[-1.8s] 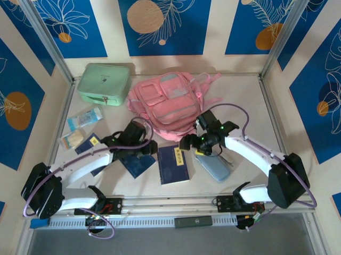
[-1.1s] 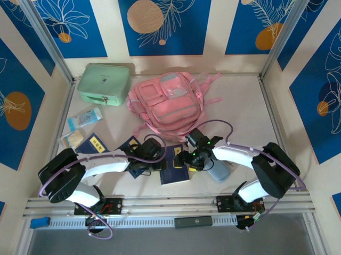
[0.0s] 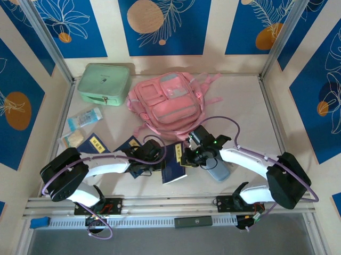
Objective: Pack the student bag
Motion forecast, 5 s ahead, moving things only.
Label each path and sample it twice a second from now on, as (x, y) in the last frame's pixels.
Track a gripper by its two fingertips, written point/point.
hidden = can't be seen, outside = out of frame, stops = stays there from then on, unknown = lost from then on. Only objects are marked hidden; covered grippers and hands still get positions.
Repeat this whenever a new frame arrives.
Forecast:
pink backpack: (167, 106) (167, 106) (167, 106) (167, 106) (167, 106) (169, 108) (171, 112) (171, 115) (170, 114) stops
navy notebook with yellow label: (172, 163) (180, 148) (204, 130) (215, 124) (215, 125) (211, 124) (194, 134) (180, 116) (174, 113) (174, 110) (175, 107)
robot's left gripper: (160, 166)/(163, 166) (153, 152)/(161, 152) (164, 114)/(174, 123) (177, 110)/(185, 122) (182, 116)/(182, 116) (179, 98)/(179, 99) (176, 89)/(176, 89) (176, 93)/(176, 93) (173, 90)/(174, 90) stops
robot's right gripper: (183, 164)/(184, 164) (185, 159)/(185, 159) (216, 132)/(216, 133) (223, 130)/(224, 131) (223, 132)/(223, 132) (219, 130)/(220, 131) (202, 142)/(202, 143) (190, 117)/(190, 117) (186, 115)/(191, 117) (176, 136)/(176, 136) (194, 111)/(194, 111)

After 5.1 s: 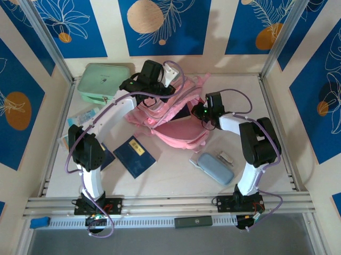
robot's left gripper: (173, 90)/(174, 90) (175, 96)/(175, 97) (155, 111)/(165, 115) (128, 151)/(140, 150) (121, 168)/(129, 164) (123, 170)/(129, 167) (123, 170)/(129, 167) (123, 170)/(129, 167) (123, 170)/(129, 167) (123, 170)/(129, 167) (123, 169)/(132, 165)
robot's right gripper: (193, 111)/(193, 111) (191, 116)/(191, 117) (178, 133)/(184, 134) (150, 156)/(159, 154) (146, 155)/(156, 153) (144, 157)/(155, 155) (140, 158)/(149, 156) (144, 158)/(155, 156) (142, 160)/(152, 158) (141, 158)/(147, 158) (145, 157)/(145, 157)

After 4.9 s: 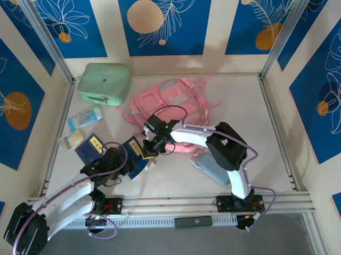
navy notebook with yellow label: (133, 158) (137, 149) (140, 134) (134, 127) (133, 127) (137, 127) (141, 127) (146, 118) (150, 117) (186, 106) (213, 110)
robot's left gripper: (123, 170)/(131, 166) (115, 151)/(130, 145) (124, 142)/(133, 130) (129, 132)/(133, 122) (132, 132)/(134, 124) (134, 133)/(136, 126) (137, 131)/(137, 130) (143, 121)/(144, 120) (146, 122)/(146, 121) (146, 125)/(154, 124) (172, 122)/(181, 129)
robot's right gripper: (145, 158)/(145, 158) (143, 150)/(143, 150) (151, 127)/(151, 127) (144, 128)/(144, 128) (149, 133)/(149, 133) (154, 132)/(154, 132) (154, 131)/(156, 132) (156, 123)/(164, 130) (161, 124)/(161, 124) (190, 115)/(190, 116) (220, 119)/(221, 120)

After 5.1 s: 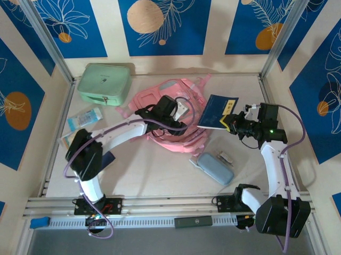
pink backpack: (170, 115) (169, 115) (169, 114) (168, 118) (163, 119) (161, 119) stops
navy notebook with yellow label: (218, 112) (219, 113) (219, 114) (210, 117) (188, 126) (178, 126) (171, 123) (167, 116) (164, 112) hidden hidden
robot's left gripper: (175, 121)/(184, 128) (180, 121)/(187, 129) (182, 123)/(183, 123) (170, 105)/(170, 105) (164, 105)/(164, 105) (164, 103)/(164, 103) (163, 102)/(163, 102) (163, 102)/(164, 103) (163, 102)/(163, 102) (159, 110)/(165, 112) (118, 130)/(137, 131)
robot's right gripper: (221, 121)/(222, 122) (225, 121)/(225, 122) (224, 122)/(224, 123) (214, 128)/(215, 129) (194, 137)/(194, 138) (177, 128)/(178, 129) (182, 129)/(188, 132) (177, 138)/(177, 138) (171, 124)/(172, 124) (178, 132)/(184, 132) (157, 140)/(165, 139)

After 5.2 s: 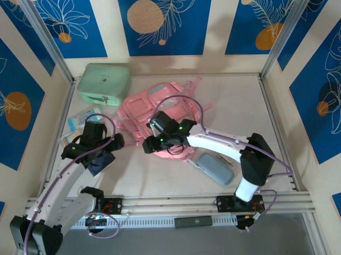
navy notebook with yellow label: (95, 155) (95, 155) (95, 155) (99, 150) (103, 147) (103, 147) (103, 147) (102, 148) stops
robot's left gripper: (100, 145)/(119, 140) (82, 164)/(94, 148) (86, 166)/(95, 152) (95, 159)/(101, 147) (94, 162)/(101, 150) (94, 162)/(101, 149) (95, 162)/(102, 150) (96, 161)/(102, 150) stops
robot's right gripper: (147, 148)/(155, 146) (128, 152)/(137, 149) (115, 155)/(124, 152) (114, 153)/(123, 151) (122, 149)/(131, 146) (117, 144)/(126, 141) (115, 154)/(125, 150) (117, 150)/(127, 147) (111, 153)/(120, 150) (114, 154)/(124, 151) (112, 155)/(121, 153)

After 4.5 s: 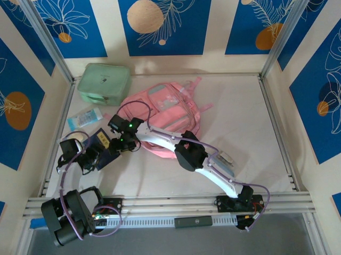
navy notebook with yellow label: (101, 149) (100, 149) (100, 149) (99, 151) (107, 145) (129, 125) (136, 117) (136, 115) (135, 112) (139, 113) (148, 112)
robot's left gripper: (98, 160)/(103, 149) (98, 160)/(104, 149) (98, 160)/(104, 149) (99, 159)/(104, 148) (91, 152)/(100, 136) (93, 135)/(100, 121) (117, 127)/(121, 116) (129, 118)/(130, 110) (131, 115)/(132, 109) (134, 116)/(135, 114) (141, 114)/(141, 113)
robot's right gripper: (114, 154)/(124, 151) (112, 155)/(121, 153) (113, 154)/(119, 153) (114, 153)/(114, 153) (113, 148)/(113, 148) (138, 129)/(138, 129) (147, 121)/(147, 121) (149, 119)/(149, 119) (154, 121)/(154, 121) (158, 123)/(158, 123) (156, 119)/(167, 124)

